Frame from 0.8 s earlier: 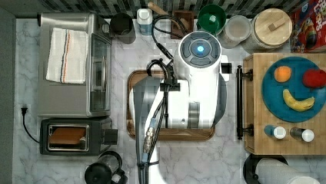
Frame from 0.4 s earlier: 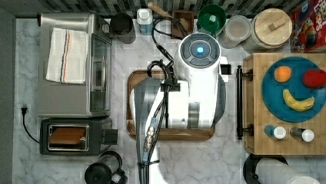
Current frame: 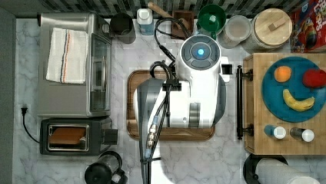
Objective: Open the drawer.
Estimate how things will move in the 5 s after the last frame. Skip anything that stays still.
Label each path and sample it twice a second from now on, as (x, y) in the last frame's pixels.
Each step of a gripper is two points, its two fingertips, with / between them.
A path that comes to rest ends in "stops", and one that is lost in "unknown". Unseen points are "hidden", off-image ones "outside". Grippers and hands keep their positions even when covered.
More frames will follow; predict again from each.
gripper: (199, 91)/(180, 74) (204, 90)/(183, 77) (221, 84)/(197, 78) (236, 80)/(211, 79) (245, 83)/(221, 84) (251, 89)/(227, 90) (246, 89)/(223, 89) (252, 88)/(229, 89) (248, 90)/(226, 90) (245, 92)/(224, 93) (245, 93)/(224, 93)

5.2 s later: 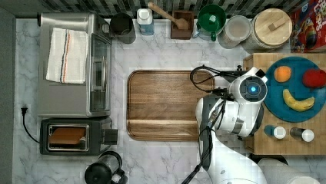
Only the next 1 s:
wooden drawer with black handle: (274, 103) (272, 103) (257, 104)
gripper: (244, 93)/(223, 93) (242, 93)/(221, 92) (224, 93)/(204, 90)

